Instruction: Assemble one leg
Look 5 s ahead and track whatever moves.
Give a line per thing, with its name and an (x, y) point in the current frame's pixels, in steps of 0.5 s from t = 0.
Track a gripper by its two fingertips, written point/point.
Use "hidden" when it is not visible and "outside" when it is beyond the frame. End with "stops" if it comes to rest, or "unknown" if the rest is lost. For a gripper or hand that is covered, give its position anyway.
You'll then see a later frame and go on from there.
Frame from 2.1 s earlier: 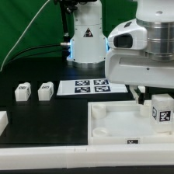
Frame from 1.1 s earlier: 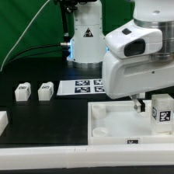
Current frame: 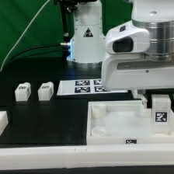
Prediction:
gripper: (152, 108)/(169, 107) (159, 105)/(172, 109) (163, 104)/(172, 111) (156, 101)/outside (145, 105)/outside (145, 108)/outside (149, 114)/outside (146, 111)/outside (149, 108)/outside (155, 108)/(172, 106) (154, 108)/(171, 108)

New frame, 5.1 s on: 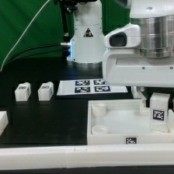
gripper: (153, 107)/(170, 108) (158, 106)/(171, 110) (162, 106)/(171, 112) (153, 103)/outside (146, 106)/outside (146, 111)/outside (152, 109)/(172, 105) (154, 109)/(169, 106) (154, 107)/(170, 108) (157, 105)/(170, 110) (160, 104)/(167, 111)

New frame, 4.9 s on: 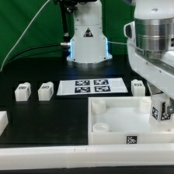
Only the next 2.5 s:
gripper: (159, 104)/(168, 111) (157, 102)/(171, 114) (149, 104)/outside (143, 108)/outside (145, 109)/outside (152, 109)/(169, 109)

